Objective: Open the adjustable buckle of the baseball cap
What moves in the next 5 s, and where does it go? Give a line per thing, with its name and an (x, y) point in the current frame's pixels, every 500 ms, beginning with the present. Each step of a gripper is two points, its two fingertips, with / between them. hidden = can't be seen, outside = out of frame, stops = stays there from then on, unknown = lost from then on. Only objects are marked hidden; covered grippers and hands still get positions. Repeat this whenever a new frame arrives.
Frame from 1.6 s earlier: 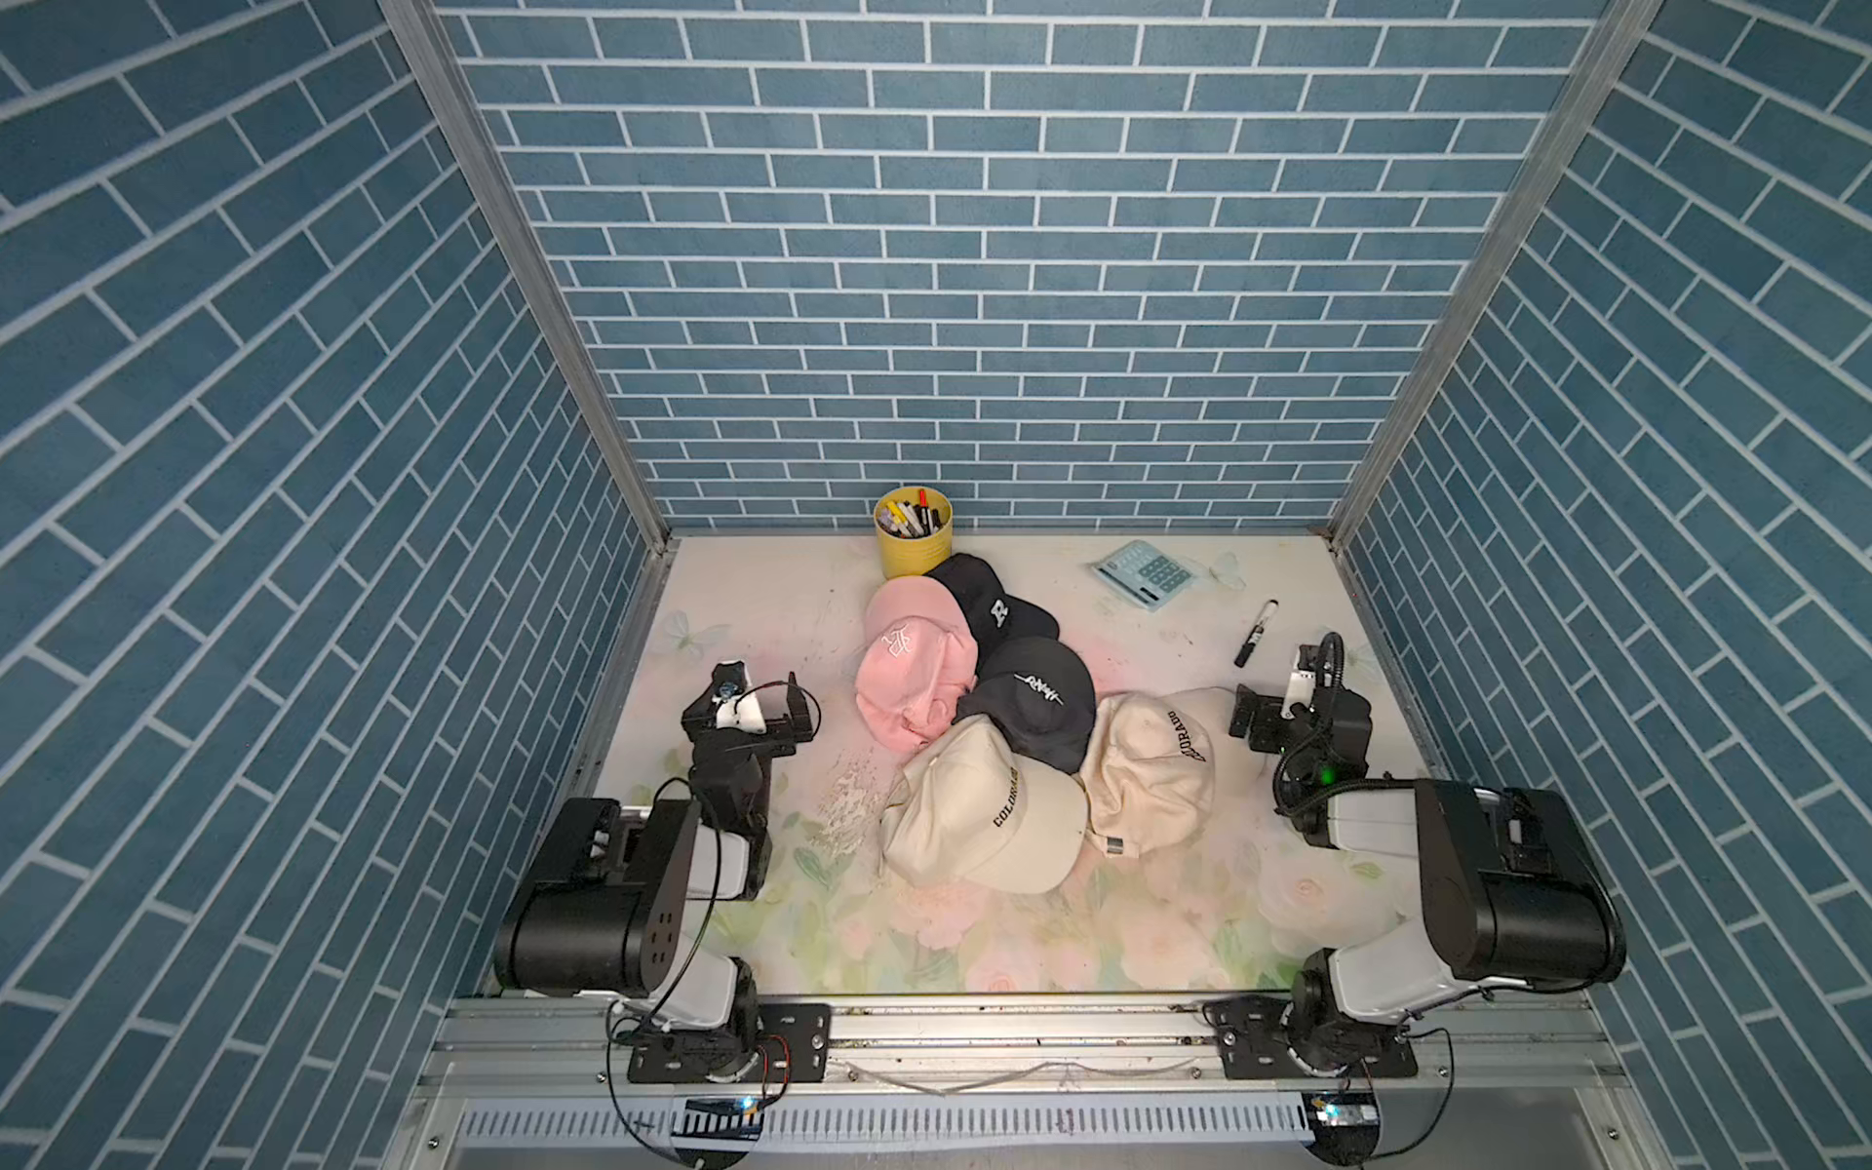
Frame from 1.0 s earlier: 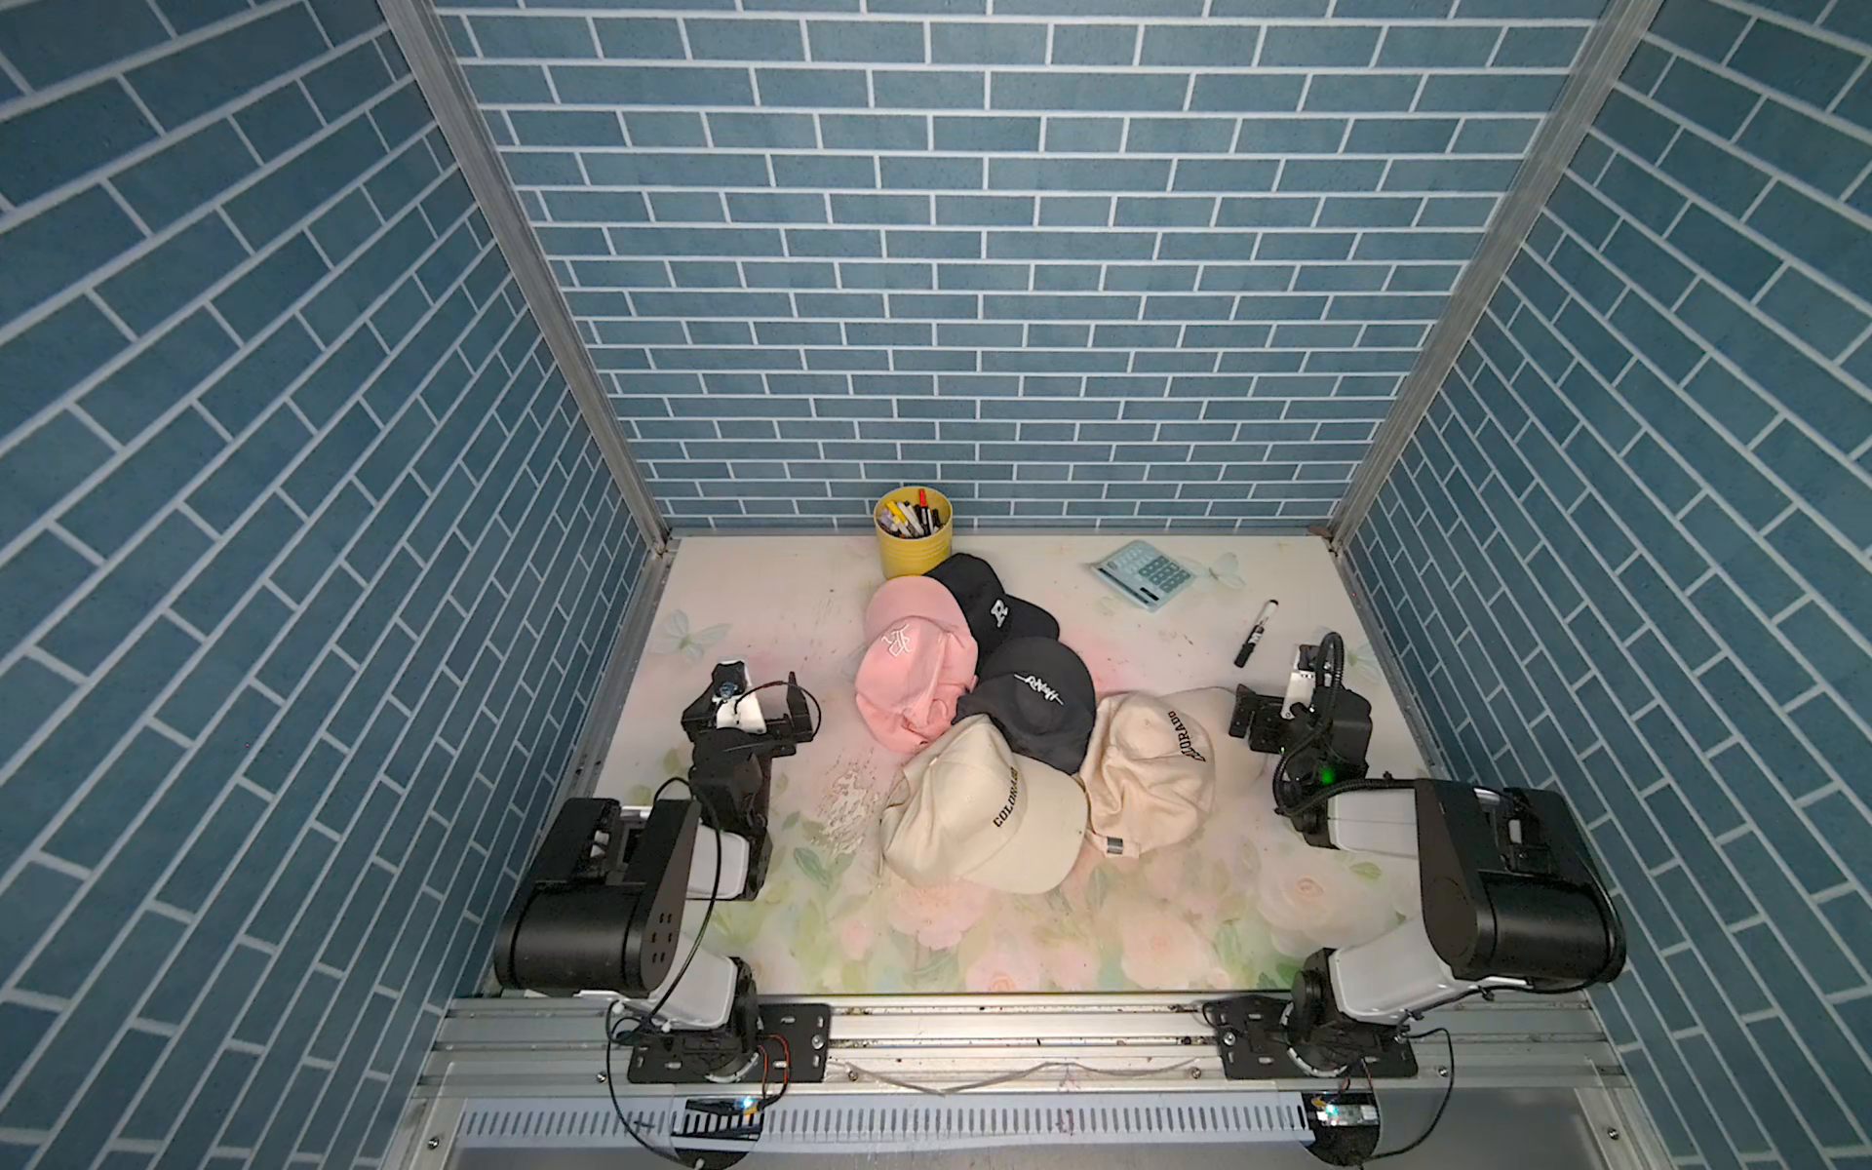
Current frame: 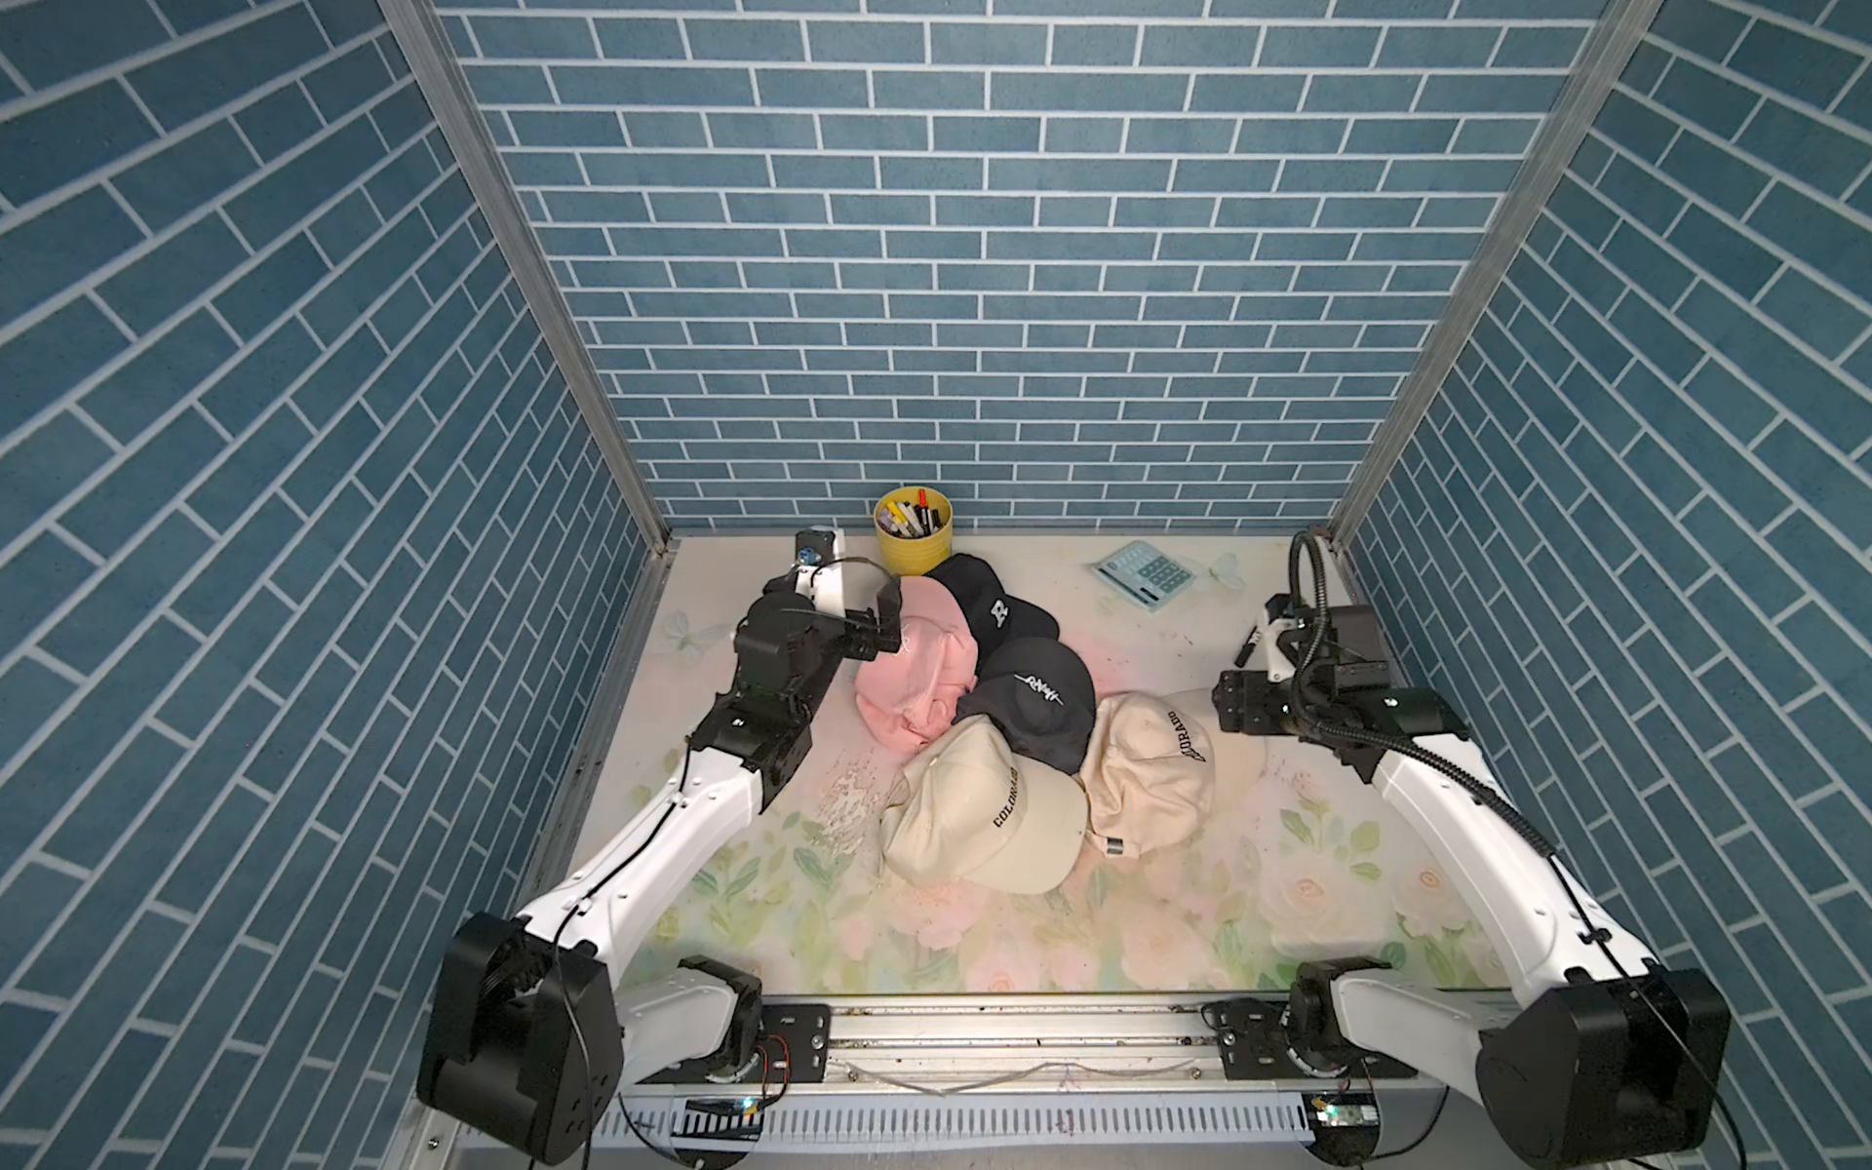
peach-beige Colorado cap: (1164, 763) (1164, 763) (1164, 763) (1164, 763) (1164, 763) (1158, 763) (1161, 658) (1152, 591) (1142, 615) (1131, 639) (1133, 651)
robot's left gripper: (819, 569)/(897, 579) (924, 583)/(998, 608) (932, 588)/(1006, 614) (938, 580)/(1013, 607) (943, 573)/(1018, 602) (967, 553)/(1042, 587) (981, 520)/(1053, 567) (1021, 608)/(1071, 667) (1054, 575)/(1099, 633) (1117, 618)/(1123, 628) (1118, 578)/(1121, 582)
robot's right gripper: (1219, 695)/(1282, 698) (1163, 776)/(1216, 771) (1145, 780)/(1188, 766) (1118, 779)/(1154, 758) (1135, 768)/(1148, 759) (1150, 754)/(1152, 753) (1196, 633)/(1198, 633) (1204, 568)/(1205, 568) (1195, 585)/(1195, 586) (1181, 607)/(1181, 607) (1171, 626)/(1200, 619)

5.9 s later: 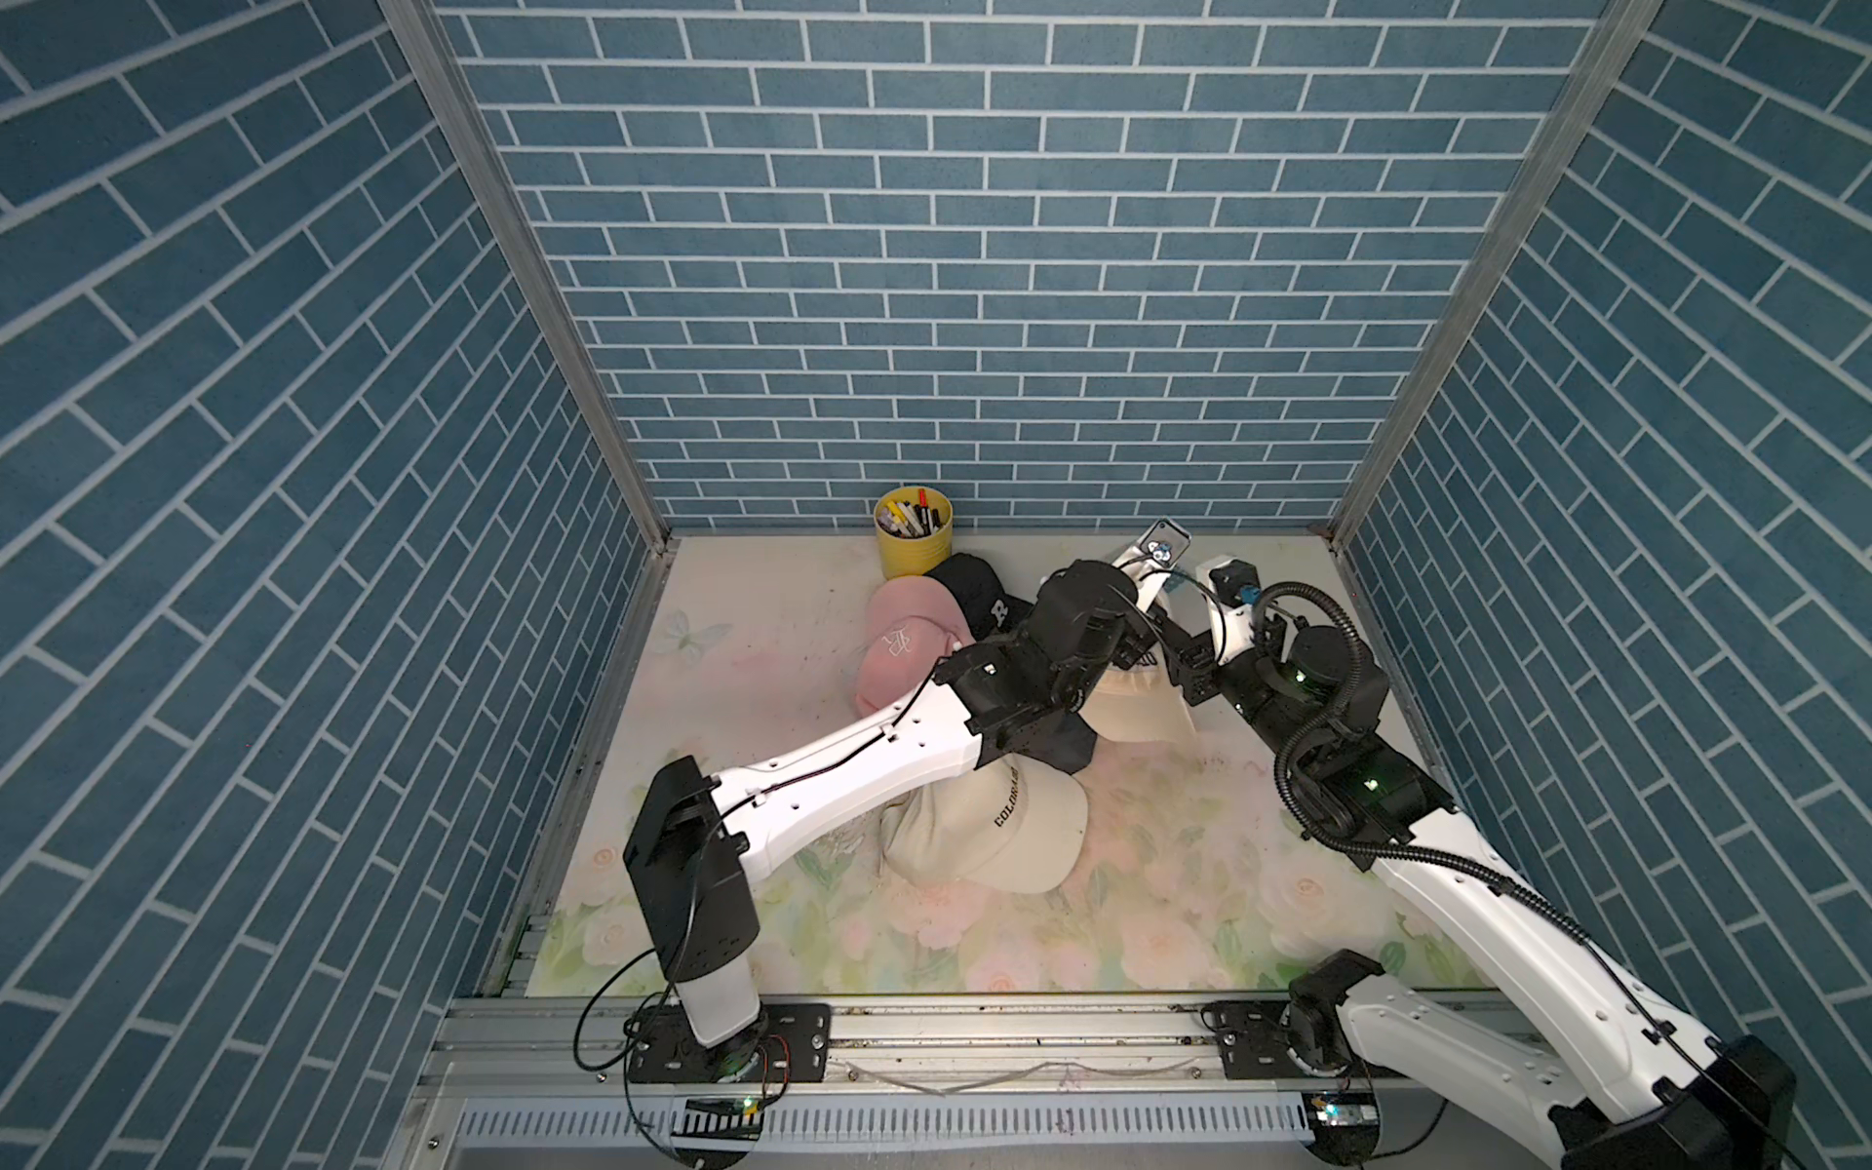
peach-beige Colorado cap: (1144, 667) (1156, 680) (1158, 693) (1176, 693) (1167, 725) stops
robot's left gripper: (1136, 566)/(1139, 569) (1134, 576)/(1151, 588) (1058, 574)/(1113, 622) (1097, 573)/(1118, 622) (1143, 632)/(1146, 677) (1153, 631)/(1154, 674) (1146, 648)/(1145, 685) (1147, 644)/(1147, 684) (1148, 649)/(1145, 685) (1146, 667)/(1145, 673) (1138, 667)/(1138, 668)
robot's right gripper: (1151, 611)/(1198, 589) (1170, 592)/(1171, 591) (1164, 603)/(1165, 602) (1172, 613)/(1173, 612) (1162, 634)/(1163, 632) stops

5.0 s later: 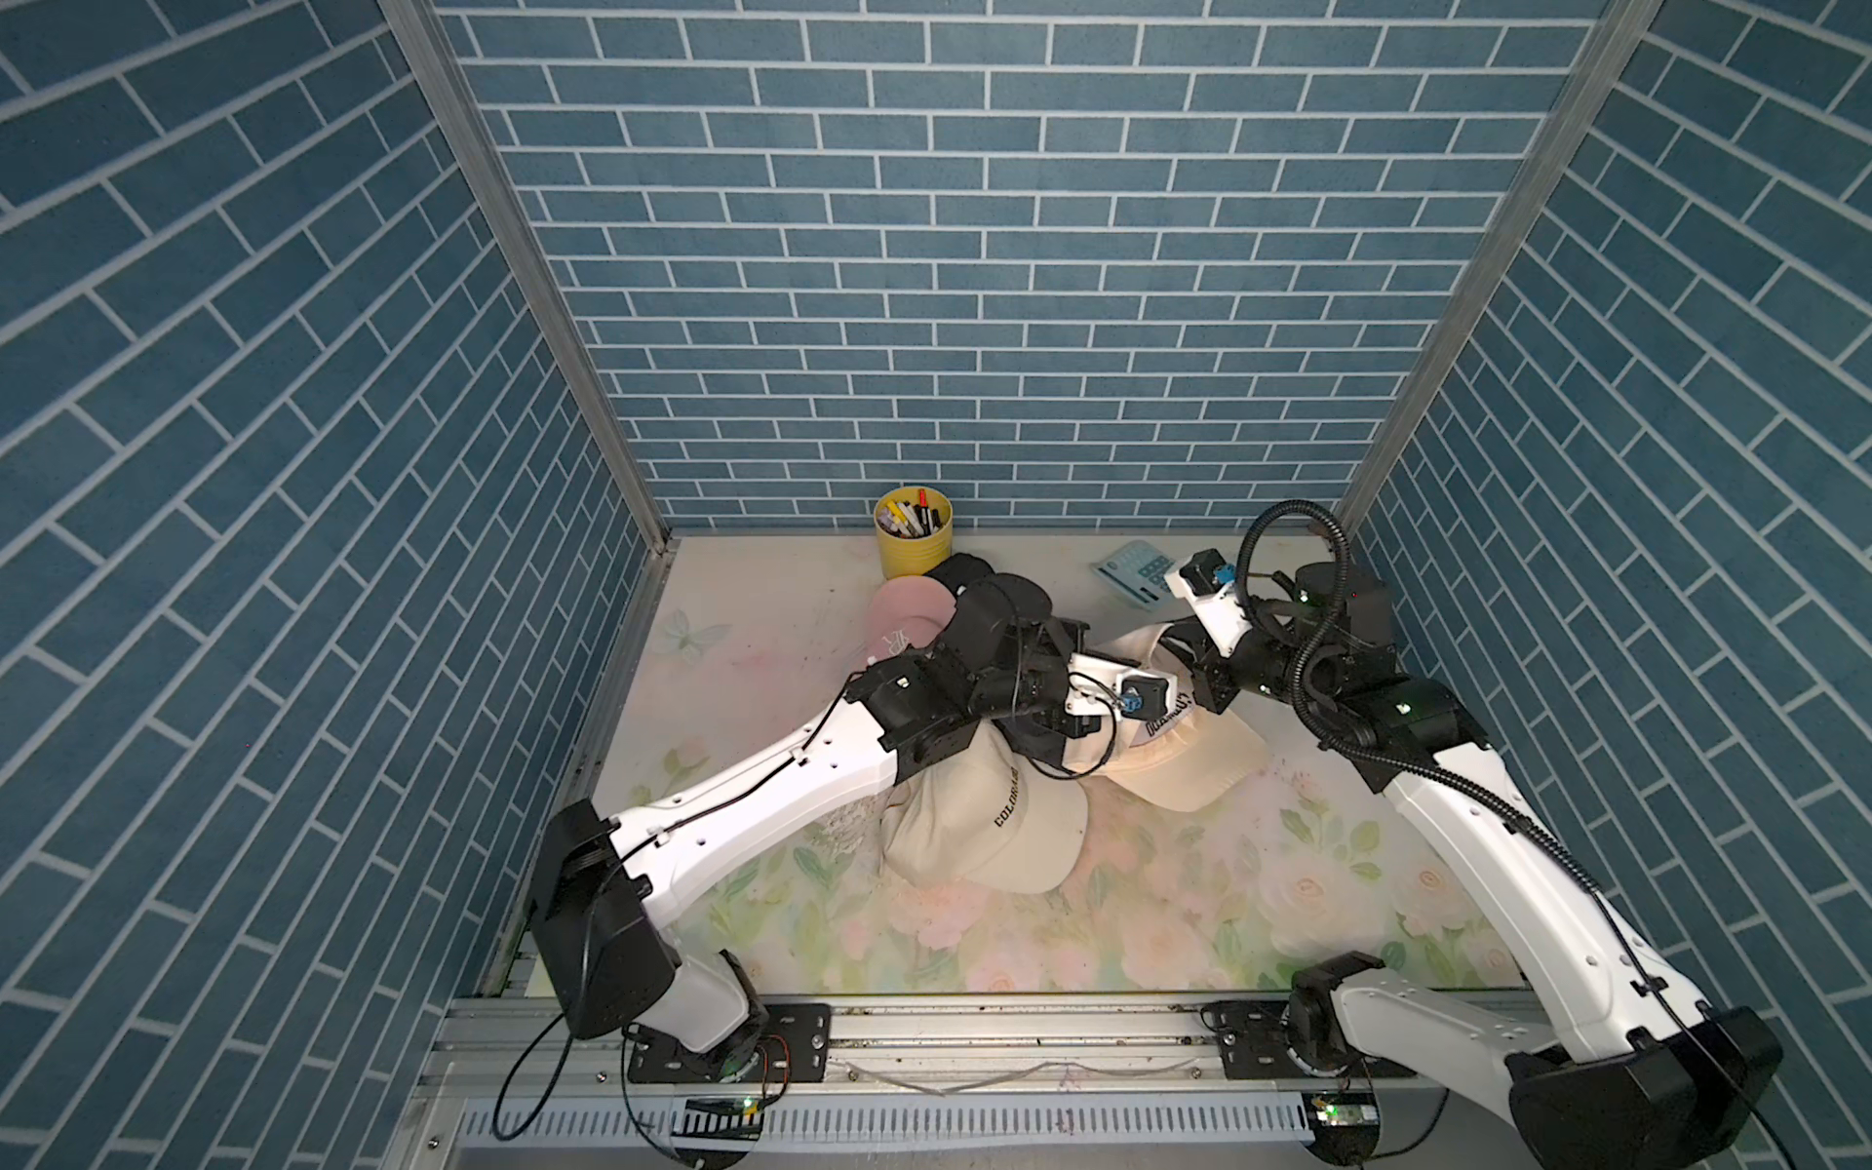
peach-beige Colorado cap: (1167, 722) (1164, 702) (1174, 678) (1184, 657) (1182, 663) (1180, 664) (1150, 684) (1133, 695) (1140, 688) (1167, 674) (1195, 648)
robot's left gripper: (1138, 667)/(1138, 668) (1118, 657)/(1118, 658) (1105, 600)/(1122, 647) (1113, 582)/(1150, 627) (1129, 574)/(1169, 614) (1137, 580)/(1145, 587) (1140, 585)/(1142, 587) (1152, 587)/(1154, 589) (1157, 594)/(1159, 596) (1150, 598)/(1152, 600) (1085, 544)/(1139, 584)
robot's right gripper: (1155, 631)/(1156, 630) (1161, 612)/(1162, 611) (1177, 591)/(1178, 591) (1193, 567)/(1195, 567) (1189, 570)/(1191, 570) (1194, 568)/(1195, 568) (1170, 611)/(1198, 598) (1158, 614)/(1172, 602) (1176, 600)/(1178, 600) (1212, 590)/(1214, 589) (1237, 563)/(1239, 563)

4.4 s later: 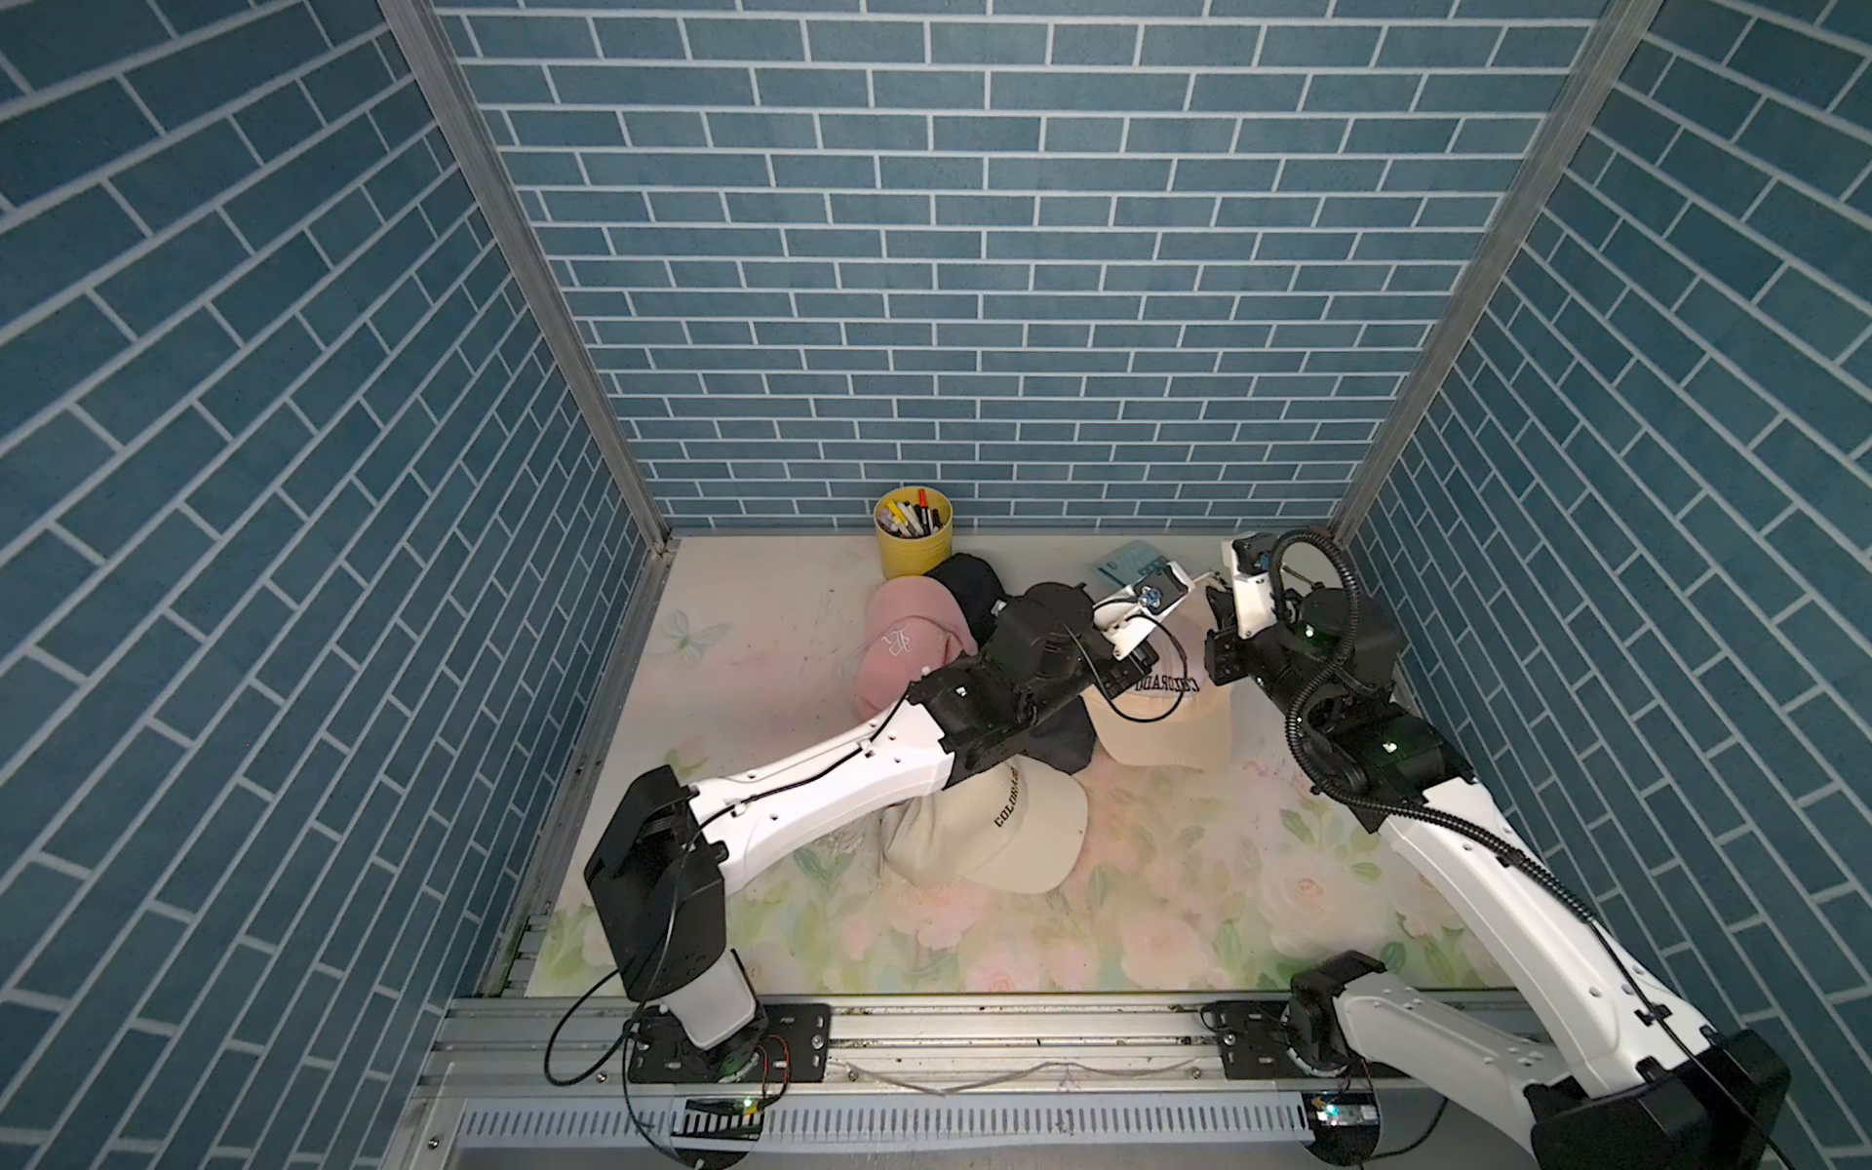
peach-beige Colorado cap: (1161, 679) (1189, 653) (1203, 636) (1211, 611) (1237, 636) (1264, 661) (1275, 652) (1269, 693) (1255, 711) stops
robot's left gripper: (1154, 600)/(1156, 602) (1091, 544)/(1145, 586) (1112, 593)/(1159, 639) (1195, 649)/(1237, 702) (1226, 664)/(1240, 677) (1235, 669)/(1238, 672) (1245, 649)/(1248, 650) (1245, 692)/(1246, 691) (1237, 712)/(1241, 702) (1213, 755)/(1245, 710) (1162, 740)/(1217, 701)
robot's right gripper: (1210, 591)/(1212, 590) (1231, 568)/(1233, 568) (1249, 540)/(1251, 540) (1252, 542)/(1254, 542) (1260, 541)/(1262, 542) (1311, 566)/(1382, 585) (1340, 580)/(1425, 602) (1330, 612)/(1413, 634) (1332, 620)/(1416, 642) (1318, 642)/(1399, 664) (1308, 647)/(1387, 668)

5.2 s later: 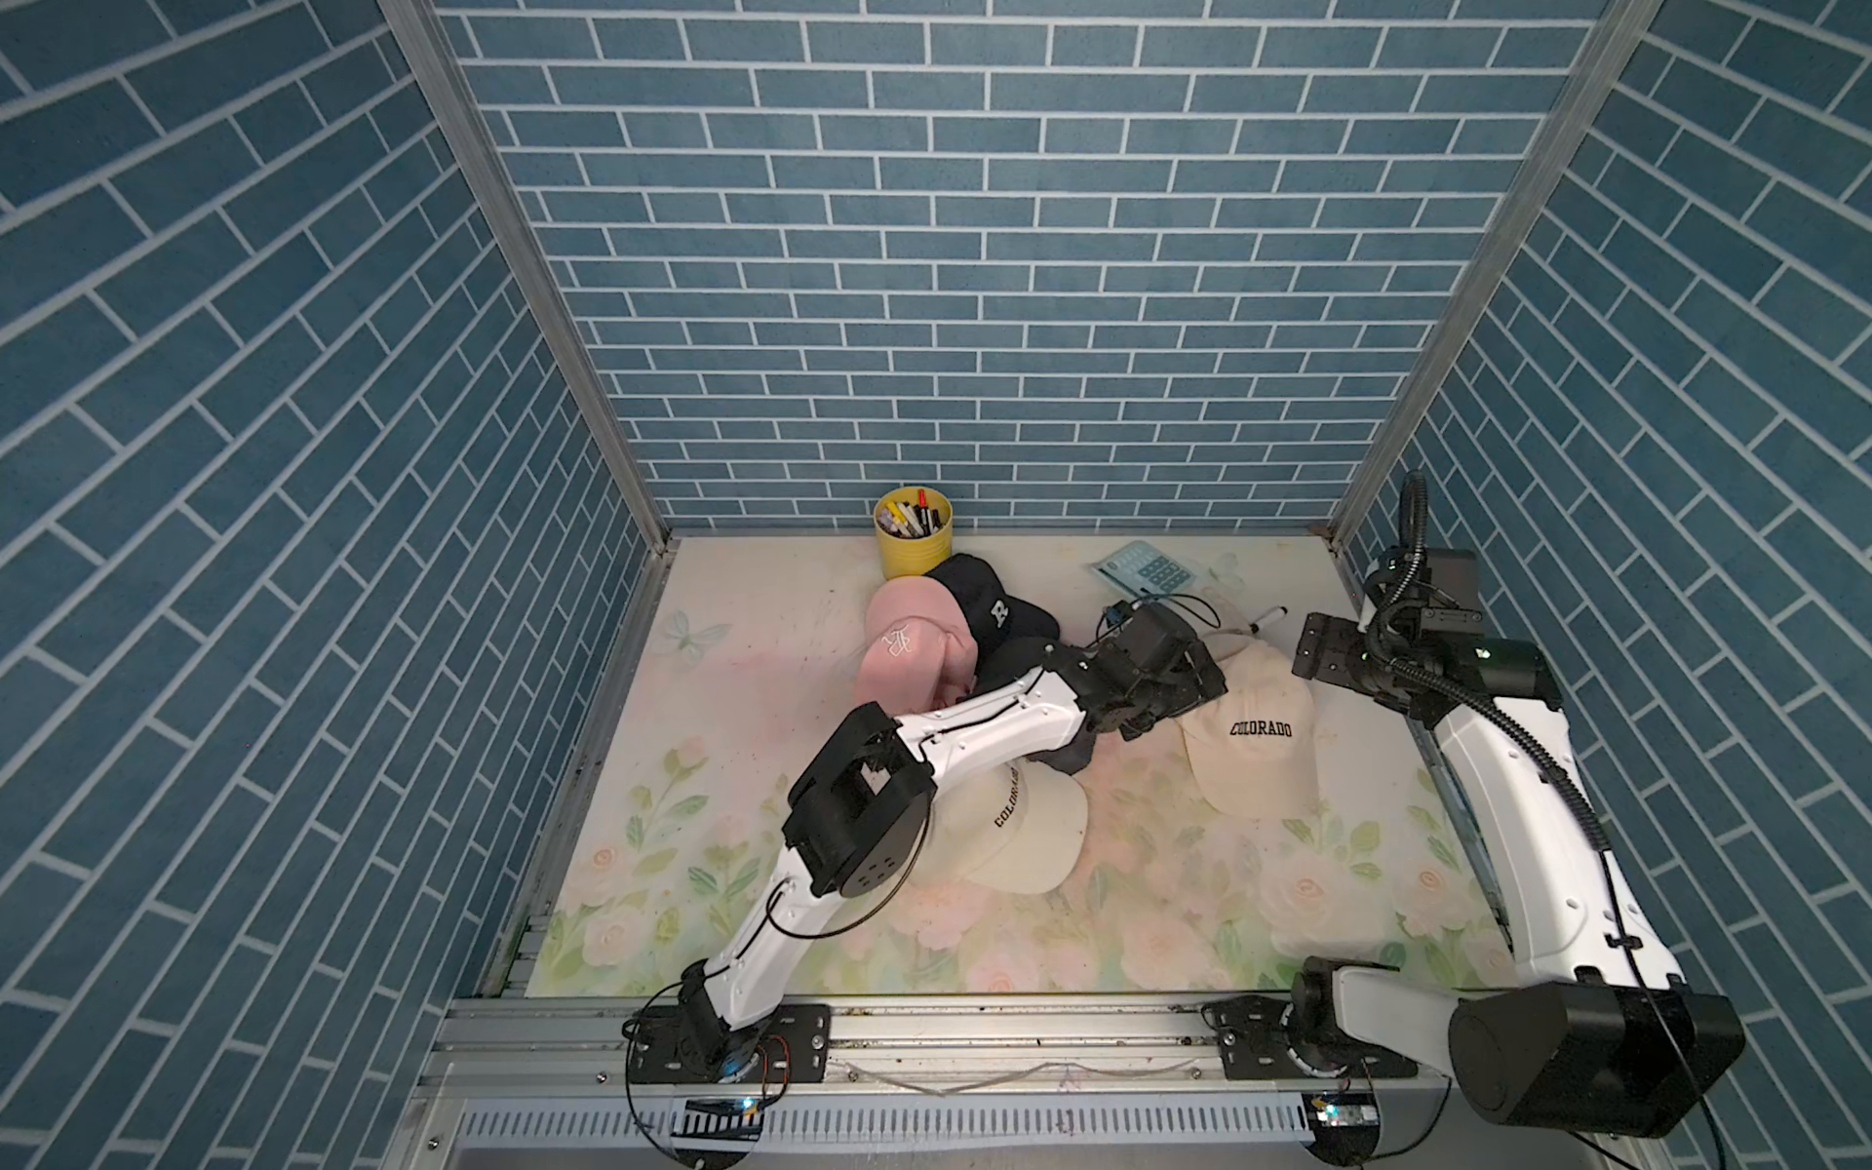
cream Colorado cap: (983, 810) (983, 810) (982, 810) (971, 814) (948, 828) (951, 793) (978, 677) (1043, 571) (1033, 597) (1019, 583) (1018, 584)
robot's left gripper: (1157, 706)/(1220, 674) (990, 573)/(1069, 557) (814, 636)/(893, 606) (766, 657)/(845, 617) (751, 673)/(828, 631) (785, 634)/(865, 612) (866, 485)/(956, 493) (911, 417)/(997, 420) (977, 505)/(1040, 488) (987, 550)/(1046, 523) (1006, 561)/(1040, 544)
robot's right gripper: (1302, 648)/(1378, 668) (1179, 755)/(1236, 764) (1112, 813)/(1153, 830) (1038, 784)/(1060, 795) (1029, 809)/(1031, 810) (1030, 756)/(1031, 757) (1058, 641)/(1060, 642) (1119, 560)/(1120, 560) (1093, 599)/(1095, 597) (1083, 592)/(1085, 590) (1073, 609)/(1075, 607)

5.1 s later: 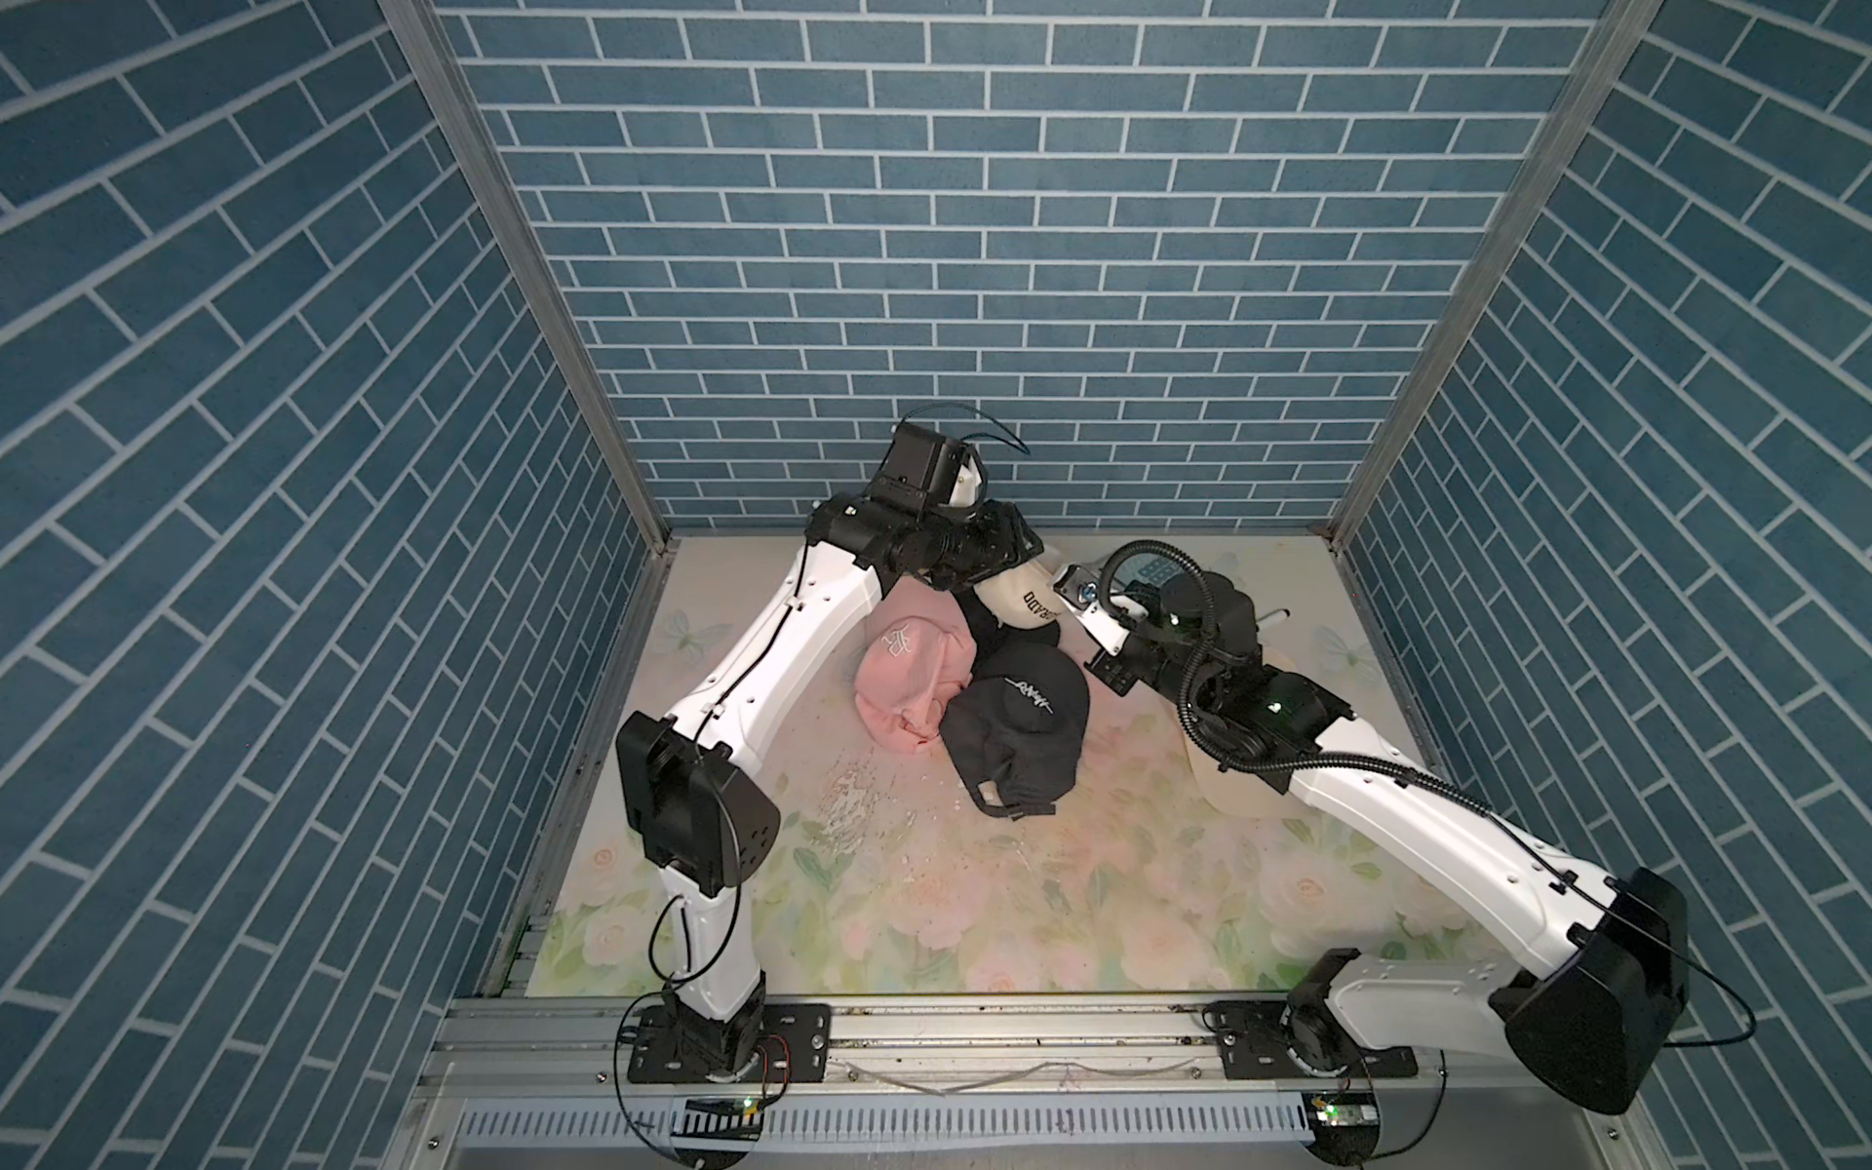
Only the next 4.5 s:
cream Colorado cap: (1018, 585) (1027, 576) (1062, 575) (1096, 574) (1114, 579) (1116, 576) (1122, 572) (1125, 574) (1145, 579) (1175, 587)
robot's left gripper: (1003, 564)/(1043, 546) (981, 562)/(1033, 540) (1015, 571)/(1045, 552) (1046, 558)/(1049, 557) (1061, 599)/(1064, 601) (1046, 583)/(1049, 585) (1058, 586)/(1061, 589) (1058, 593)/(1061, 595) (1059, 592)/(1062, 595) (1022, 570)/(1069, 602)
robot's right gripper: (1074, 606)/(1076, 603) (1078, 595)/(1080, 593) (1057, 617)/(1059, 614) (1070, 621)/(1096, 592) (1186, 561)/(1227, 551) (1207, 578)/(1234, 581) (1174, 566)/(1195, 567) (1187, 561)/(1205, 562) (1189, 548)/(1191, 548) (1203, 532)/(1205, 531)

